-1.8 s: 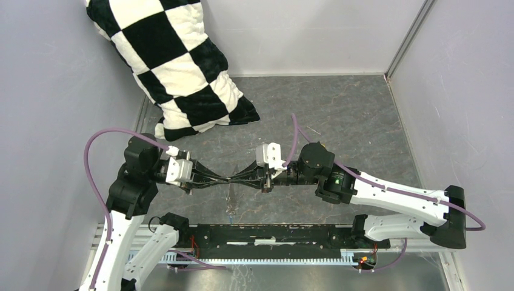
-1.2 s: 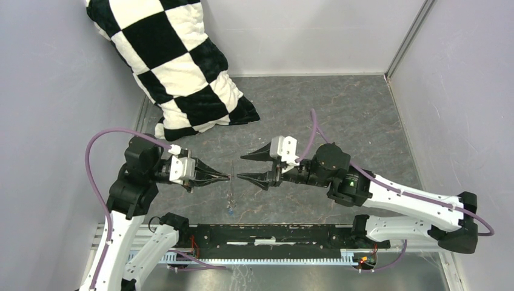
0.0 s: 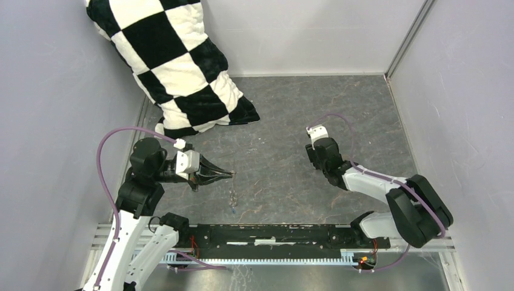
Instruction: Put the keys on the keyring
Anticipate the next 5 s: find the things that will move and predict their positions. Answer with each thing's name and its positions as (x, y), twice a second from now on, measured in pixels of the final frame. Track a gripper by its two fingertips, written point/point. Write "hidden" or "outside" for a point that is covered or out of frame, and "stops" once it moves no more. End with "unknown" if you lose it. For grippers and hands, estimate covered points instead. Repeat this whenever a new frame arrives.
robot's right gripper: (315, 157)/(325, 154) (318, 153)/(323, 151) (319, 150)/(321, 149) (320, 150)/(320, 150) (305, 152)/(305, 152) (282, 181)/(282, 181) (283, 181)/(283, 181) (284, 181)/(288, 176) (291, 185)/(294, 177) (290, 190)/(291, 181) (290, 190)/(290, 183)

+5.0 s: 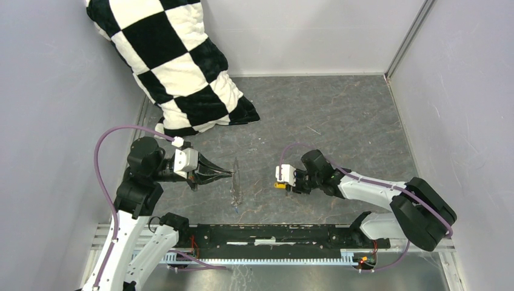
key with yellow tag: (282, 187) (281, 186) (282, 186) (282, 186) (282, 187) (281, 187) (282, 187) (281, 187) (280, 187) (283, 189) (256, 186)
robot's left gripper: (232, 173)/(232, 173) (232, 173)/(232, 173) (232, 174)/(232, 174) (231, 175)/(231, 175) (231, 175)/(231, 175) (231, 176)/(231, 176) (231, 176)/(231, 176) (231, 177)/(231, 177) (231, 177)/(231, 177) (231, 175)/(231, 175) (231, 163)/(231, 163)
robot's right gripper: (290, 190)/(290, 183) (287, 185)/(287, 183) (288, 186)/(289, 179) (290, 192)/(291, 184) (288, 187)/(288, 180) (287, 184)/(287, 176) (284, 183)/(282, 177) (284, 186)/(283, 181) (284, 185)/(284, 185) (283, 185)/(283, 185) (252, 183)/(252, 183)

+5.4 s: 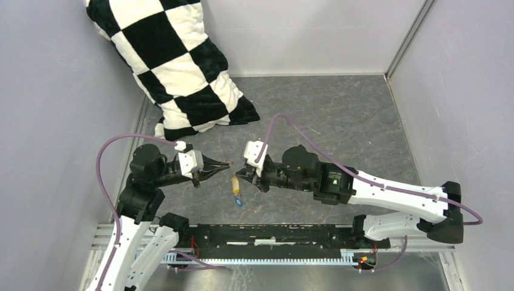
large metal keyring: (234, 174) (231, 171) (227, 169) (223, 169) (221, 177) hidden hidden hidden hidden hidden hidden
key with blue tag: (239, 201) (236, 197) (235, 193) (235, 191) (233, 202) hidden hidden (236, 203) (231, 200) hidden hidden
key with yellow tag: (235, 184) (237, 174) (234, 169) (226, 173) hidden hidden hidden hidden hidden hidden (221, 180)
robot's left gripper: (230, 165)/(230, 165) (229, 166)/(229, 166) (223, 156)/(223, 156) (219, 155)/(219, 155) (219, 162)/(219, 162) (219, 164)/(219, 164) stops
robot's right gripper: (236, 173)/(236, 173) (240, 167)/(240, 167) (236, 159)/(236, 159) (225, 168)/(225, 168) (217, 171)/(217, 171) (223, 166)/(223, 166) (221, 166)/(221, 166) (220, 167)/(220, 167) (221, 166)/(221, 166) stops

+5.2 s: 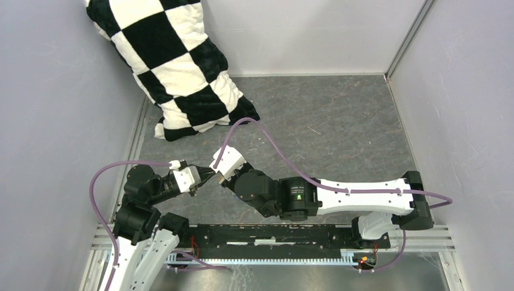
key with blue tag: hidden (230, 200) (229, 197) (235, 204) (237, 207) (236, 207) (230, 207) (230, 208) (234, 210) stops
key with yellow tag: (221, 180) (224, 182) (226, 182) (228, 182) (230, 184) (232, 183) (234, 183) (232, 184) (233, 183) (232, 186) (232, 189)
robot's right gripper: (228, 165)/(228, 165) (227, 167)/(227, 167) (228, 166)/(228, 166) (228, 166)/(228, 166) (230, 167)/(230, 167) (231, 167)/(233, 165) (235, 168)/(242, 158) (243, 168)/(249, 153) (237, 172)/(238, 156) (234, 172)/(234, 162) (232, 181)/(230, 172)

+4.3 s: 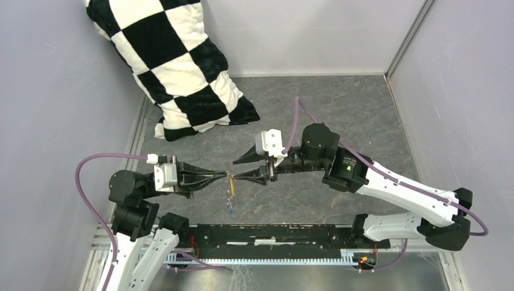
key with blue tag: (230, 209) (232, 212) (233, 215) (237, 215) (244, 210) (243, 207) (240, 207) (238, 207) stops
key with yellow tag: (232, 185) (232, 188) (232, 190) (233, 190) (238, 182) (240, 177) (239, 179) stops
robot's right gripper: (234, 175)/(233, 162) (232, 178)/(231, 168) (230, 175)/(230, 173) (230, 176)/(229, 171) (232, 171)/(232, 171) (237, 167)/(237, 167) (232, 171)/(232, 171) (229, 172)/(229, 168) (237, 170)/(237, 162) (234, 169)/(233, 163) (234, 168)/(234, 167)

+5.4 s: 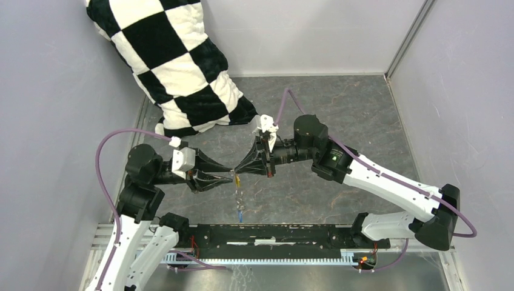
large metal keyring: (239, 185) (240, 174) (240, 176) stops
key with blue tag: (240, 215) (240, 196) (240, 197) (239, 202) (238, 208) (240, 205) (242, 206) (240, 208) (240, 208) (240, 204) (239, 203)
key with yellow tag: (238, 181) (243, 170) (241, 174) stops
robot's left gripper: (232, 169)/(233, 178) (233, 167)/(233, 174) (235, 163)/(235, 170) (235, 169)/(235, 171) (234, 169)/(234, 173) (234, 171)/(234, 171) (236, 164)/(236, 164) (236, 166)/(236, 166) stops
robot's right gripper: (235, 169)/(235, 169) (239, 162)/(239, 162) (238, 168)/(238, 168) (236, 170)/(236, 170) (235, 170)/(235, 170) (234, 169)/(234, 169) (248, 166)/(250, 157) (247, 164)/(248, 155) (245, 166)/(245, 159) (245, 168)/(244, 161) (243, 165)/(243, 165)

